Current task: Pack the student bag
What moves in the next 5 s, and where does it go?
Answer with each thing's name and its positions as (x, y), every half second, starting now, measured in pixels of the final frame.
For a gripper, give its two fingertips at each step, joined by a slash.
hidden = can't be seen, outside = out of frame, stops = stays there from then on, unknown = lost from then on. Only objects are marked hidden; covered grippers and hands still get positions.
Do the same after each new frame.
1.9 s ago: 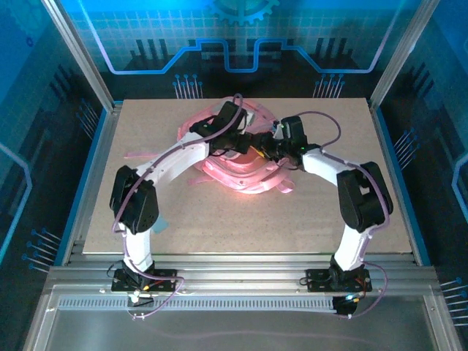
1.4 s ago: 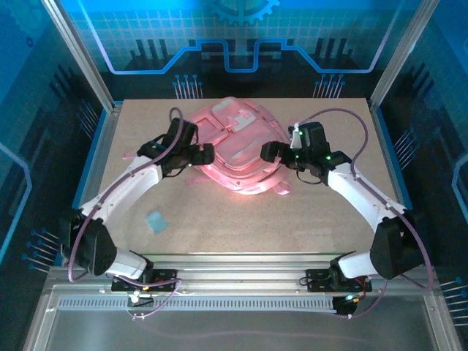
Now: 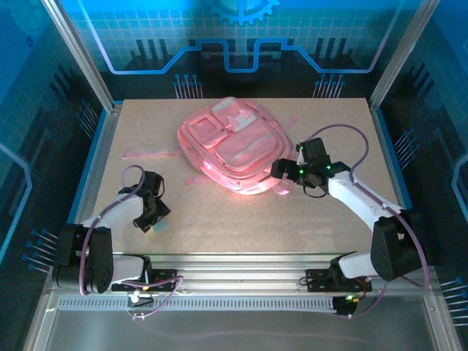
light blue sticky note pad: (156, 222) (163, 206) (196, 177) (227, 161) (246, 159) (264, 156) (303, 160) (310, 162) (287, 158) hidden hidden
robot's left gripper: (149, 225)/(162, 214) (153, 219)/(160, 213) (188, 168)/(196, 161) (234, 155)/(241, 148) (244, 158)/(251, 151) (238, 155)/(256, 146) (251, 153)/(269, 158) (254, 157)/(255, 158) (254, 148)/(254, 148) (254, 140)/(254, 140) (254, 135)/(255, 135)
robot's right gripper: (275, 171)/(298, 177) (275, 171)/(297, 178) (257, 167)/(272, 171) (249, 167)/(259, 167) (249, 163)/(254, 163) (261, 161)/(261, 161) (308, 165)/(309, 166) (312, 169)/(312, 169) (291, 165)/(292, 165) (259, 148)/(260, 148) (248, 142)/(253, 147)

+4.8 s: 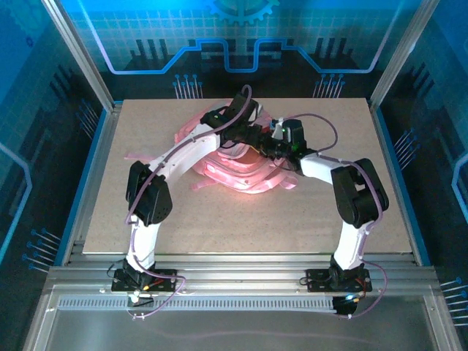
pink backpack: (235, 145) (237, 146) (240, 147) (241, 147) (248, 149) (257, 156) (258, 157) (256, 156) (255, 155) (253, 150) (249, 144)
robot's left gripper: (254, 135)/(254, 135) (252, 129)/(266, 131) (201, 142)/(221, 139) (194, 164)/(212, 158) (216, 167)/(219, 166) (231, 176)/(234, 174) (227, 171)/(231, 170) (222, 166)/(226, 164) (221, 165)/(224, 164) (218, 161)/(221, 159) (204, 141)/(216, 135)
robot's right gripper: (247, 141)/(249, 143) (266, 143)/(276, 151) (265, 160)/(280, 164) (237, 171)/(254, 174) (235, 169)/(253, 173) (248, 173)/(268, 174) (257, 184)/(279, 182) (275, 182)/(297, 181) (258, 187)/(269, 185) (262, 186)/(263, 186) (269, 175)/(269, 175)

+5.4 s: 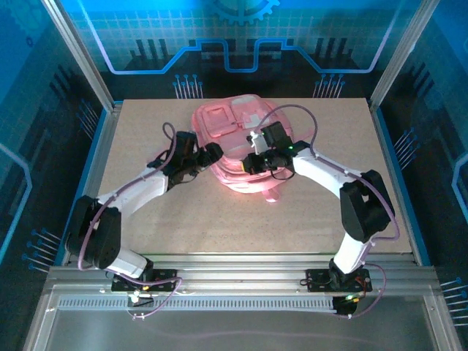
pink backpack: (244, 143) (242, 143) (246, 143) (245, 142) (244, 141) (245, 141) (242, 140) (239, 139) (234, 140) stops
robot's left gripper: (205, 162)/(219, 152) (217, 174)/(225, 167) (218, 163)/(219, 163) (189, 149)/(204, 138) (214, 180)/(229, 167) (221, 186)/(233, 171) (217, 175)/(217, 174) (211, 175)/(211, 175) (205, 169)/(205, 169) (187, 166)/(204, 156) (145, 168)/(170, 163)
robot's right gripper: (244, 167)/(244, 167) (239, 172)/(240, 172) (268, 167)/(269, 167) (281, 162)/(282, 162) (270, 165)/(279, 162) (264, 166)/(270, 162) (261, 169)/(267, 165) (253, 170)/(253, 170) (263, 155)/(264, 155) (272, 156)/(293, 149) (295, 178)/(319, 172)

